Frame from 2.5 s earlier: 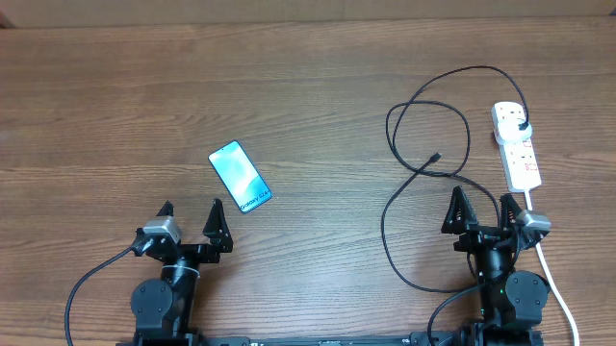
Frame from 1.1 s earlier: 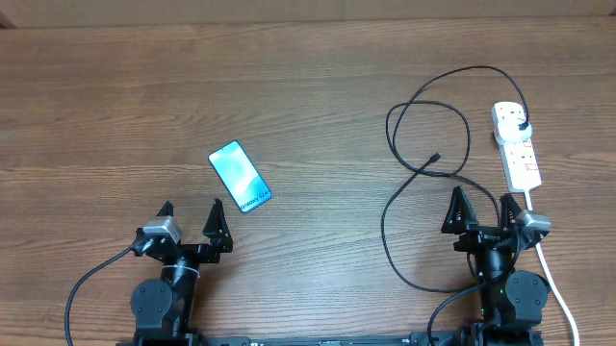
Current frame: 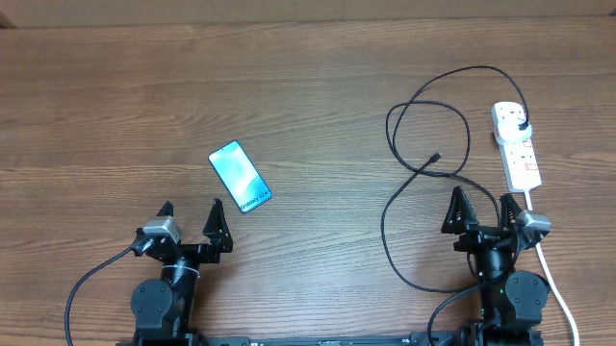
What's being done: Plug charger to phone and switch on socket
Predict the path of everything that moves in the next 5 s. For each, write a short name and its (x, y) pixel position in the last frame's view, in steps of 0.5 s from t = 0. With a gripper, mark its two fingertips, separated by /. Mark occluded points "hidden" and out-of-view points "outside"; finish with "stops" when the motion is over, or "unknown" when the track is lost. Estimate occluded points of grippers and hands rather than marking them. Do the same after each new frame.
robot's left gripper: (171, 206)/(217, 201) (173, 205)/(219, 202) (167, 205)/(217, 204) (160, 171)/(213, 163) (218, 153)/(267, 151) (215, 177)/(259, 156) (221, 191)/(259, 165) (220, 192)/(255, 166) (220, 191)/(255, 166) (222, 190)/(254, 172) (224, 190)/(254, 177)

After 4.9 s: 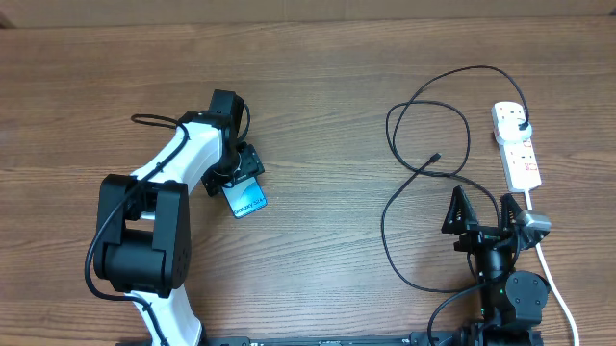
smartphone with blue screen: (237, 182) (238, 182) (237, 180) (237, 180) (237, 180) (237, 180) (237, 180) (237, 180) (238, 185) (250, 182) (268, 185)
robot's left gripper: (224, 190)/(254, 176) (220, 188)/(261, 177) (219, 184)/(260, 174) (217, 182)/(259, 178) (219, 183)/(255, 179) (216, 195)/(259, 187) (217, 193)/(259, 184) (221, 190)/(254, 183) (224, 194)/(255, 187) (236, 193)/(268, 182) (260, 203)/(290, 187)

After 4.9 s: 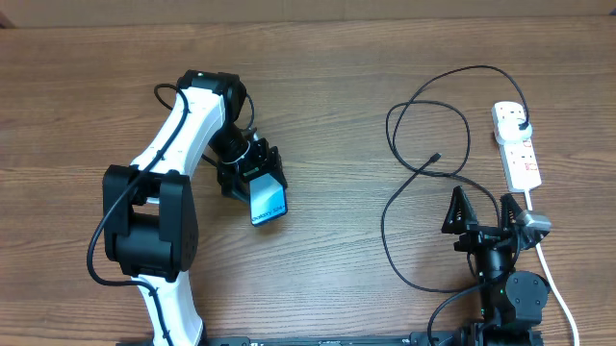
smartphone with blue screen: (263, 185) (288, 189) (292, 188) (295, 187) (299, 186) (301, 179) (302, 173) stops
robot's left gripper: (254, 201)/(285, 187) (280, 207)/(306, 183) (288, 207)/(312, 179) (288, 206)/(312, 180) (290, 199)/(313, 175) (293, 189)/(315, 166) (293, 185)/(315, 163) stops
robot's right gripper: (460, 189)/(505, 196) (460, 189)/(505, 195) (460, 189)/(505, 195) (460, 189)/(505, 195) (448, 191)/(483, 194) (446, 191)/(458, 195) (435, 183)/(457, 190) (356, 195)/(388, 192) (290, 208)/(339, 205) (273, 205)/(322, 203) (286, 180)/(326, 186)

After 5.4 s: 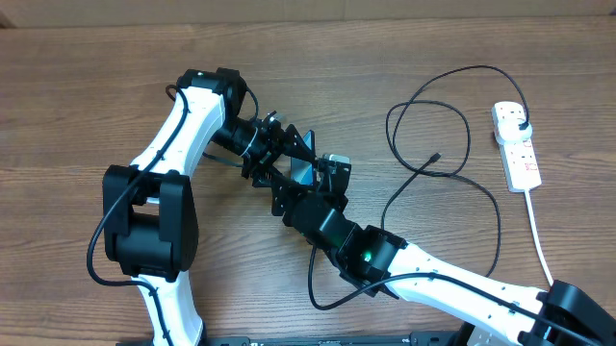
smartphone with blue screen: (303, 170) (303, 170) (301, 164) (314, 152) (327, 139) (332, 138) (316, 155) (298, 165) (285, 173) (279, 172) (277, 170)
robot's left gripper: (294, 184)/(315, 161) (294, 184)/(315, 161) (293, 181)/(314, 158) (275, 163)/(301, 130) (236, 158)/(267, 152) (188, 199)/(236, 190) (269, 175)/(274, 144) (281, 179)/(279, 144) (281, 175)/(279, 149) (278, 165)/(277, 154) (280, 161)/(280, 156)
robot's right gripper: (279, 179)/(312, 183) (293, 177)/(306, 180) (304, 177)/(304, 177) (353, 163)/(353, 163) (365, 142)/(365, 142) (338, 151)/(338, 151) (332, 156)/(332, 156) (303, 169)/(303, 169) (289, 182)/(289, 182) (286, 179)/(286, 179) (287, 176)/(287, 176)

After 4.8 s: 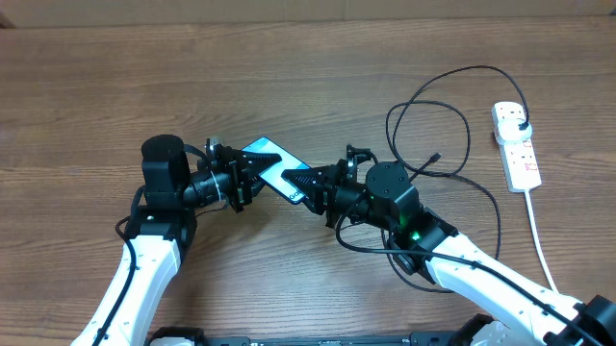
smartphone with blue screen: (276, 170) (278, 170) (279, 193) (277, 197) (277, 197) (277, 197) (277, 197) (278, 198) (249, 188) (240, 173) (242, 158)
black charger cable: (446, 171) (446, 171) (446, 171) (446, 171) (446, 171) (446, 171) (446, 172) (444, 169) (440, 167) (433, 175) (430, 179)
robot's left gripper: (278, 162)/(277, 157) (281, 160)/(281, 159) (271, 188)/(271, 188) (269, 190)/(269, 190) (269, 190)/(269, 190) (269, 191)/(269, 189) (269, 191)/(269, 189) (271, 191)/(271, 190) (245, 179)/(245, 179) (233, 160)/(233, 160) (243, 145)/(243, 145)
robot's right gripper: (286, 177)/(286, 177) (289, 175)/(291, 186) (331, 194)/(351, 232) (396, 153)/(421, 180) (424, 144)/(445, 163) (417, 143)/(437, 160) (418, 158)/(434, 171) (414, 149)/(414, 149) (383, 142)/(383, 142) (327, 175)/(353, 173) (320, 182)/(361, 176)

